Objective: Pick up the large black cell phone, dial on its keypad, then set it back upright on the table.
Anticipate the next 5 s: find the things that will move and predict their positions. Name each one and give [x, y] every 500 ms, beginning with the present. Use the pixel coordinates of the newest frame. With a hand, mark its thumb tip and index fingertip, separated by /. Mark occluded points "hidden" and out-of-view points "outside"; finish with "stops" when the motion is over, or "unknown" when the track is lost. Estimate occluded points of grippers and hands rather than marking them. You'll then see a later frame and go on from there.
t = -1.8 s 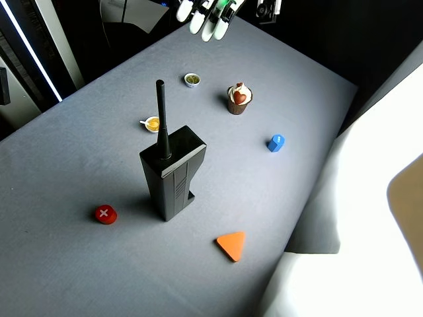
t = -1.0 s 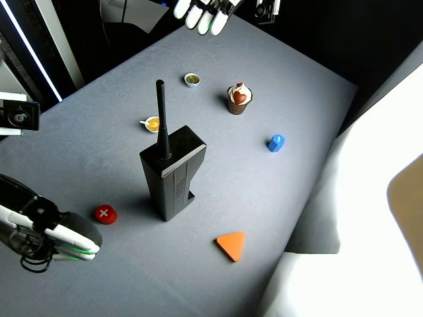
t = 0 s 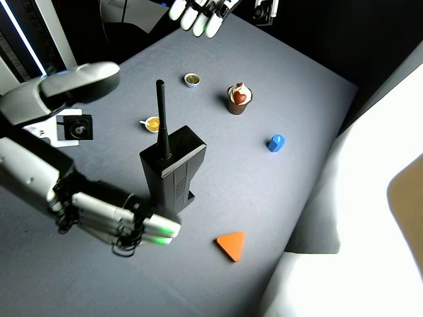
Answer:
large black cell phone: [172, 166] [172, 166] [172, 166] [172, 166] [172, 166] [172, 164] [174, 161] [172, 160] [165, 135] [157, 103] [149, 71]
left robot hand: [118, 74]/[179, 223] [139, 63]/[195, 197] [163, 117]/[202, 210] [166, 120]/[204, 201] [165, 127]/[200, 205] [166, 135]/[205, 200] [166, 136]/[207, 181] [166, 131]/[201, 163] [150, 104]/[197, 132] [130, 72]/[194, 97] [109, 40]/[190, 63]
right robot hand: [170, 0]/[172, 18] [169, 0]/[172, 18] [169, 0]/[171, 17] [167, 0]/[169, 18] [177, 0]/[180, 19] [179, 0]/[183, 23] [180, 0]/[184, 25] [183, 0]/[186, 16] [189, 4]/[192, 21] [196, 8]/[200, 30] [204, 13]/[208, 40]

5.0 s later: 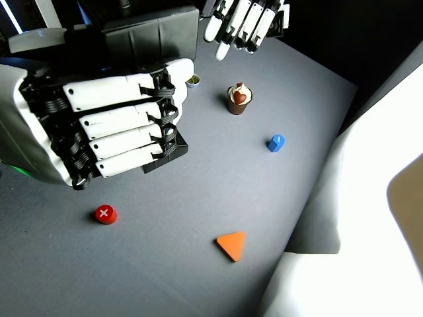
large black cell phone: [149, 71] [146, 59] [147, 50] [152, 46] [152, 40] [150, 38] [148, 35] [146, 33] [142, 33] [145, 56] [156, 91]
left robot hand: [109, 40]/[190, 63] [101, 29]/[187, 43] [102, 23]/[186, 31] [116, 22]/[188, 28] [116, 17]/[187, 19] [114, 15]/[187, 16] [114, 12]/[186, 12] [112, 10]/[184, 9] [109, 10]/[182, 8] [113, 31]/[185, 34] [126, 67]/[192, 77]
right robot hand: [204, 13]/[208, 40] [202, 15]/[206, 40] [200, 18]/[208, 52] [198, 23]/[211, 76] [195, 29]/[204, 87] [185, 29]/[185, 75] [185, 29]/[184, 74] [184, 28]/[183, 73] [177, 25]/[173, 60] [186, 20]/[184, 47] [185, 10]/[184, 41]

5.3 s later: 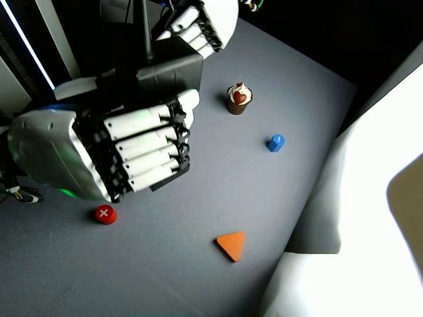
large black cell phone: [160, 102] [153, 135] [147, 162] [148, 168] [145, 171] [140, 174] [137, 180] [133, 176] stops
left robot hand: [135, 81]/[196, 93] [132, 114]/[185, 132] [130, 142]/[177, 164] [132, 146]/[177, 172] [130, 149]/[174, 176] [126, 151]/[168, 180] [124, 155]/[164, 185] [120, 152]/[161, 180] stops
right robot hand: [162, 0]/[154, 44] [160, 0]/[160, 44] [160, 1]/[168, 54] [168, 8]/[182, 83] [179, 14]/[193, 83] [183, 13]/[199, 81] [180, 15]/[197, 81] [179, 16]/[196, 82] [172, 15]/[189, 81] [177, 15]/[193, 81] [179, 16]/[195, 81]

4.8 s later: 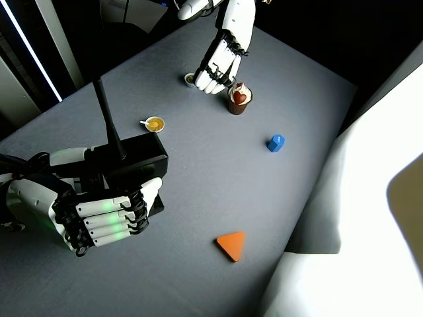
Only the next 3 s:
left robot hand: [118, 151]/[159, 180] [117, 151]/[160, 183] [111, 145]/[163, 199] [103, 124]/[152, 222] [87, 108]/[150, 218] [71, 89]/[143, 210] [76, 88]/[129, 171]

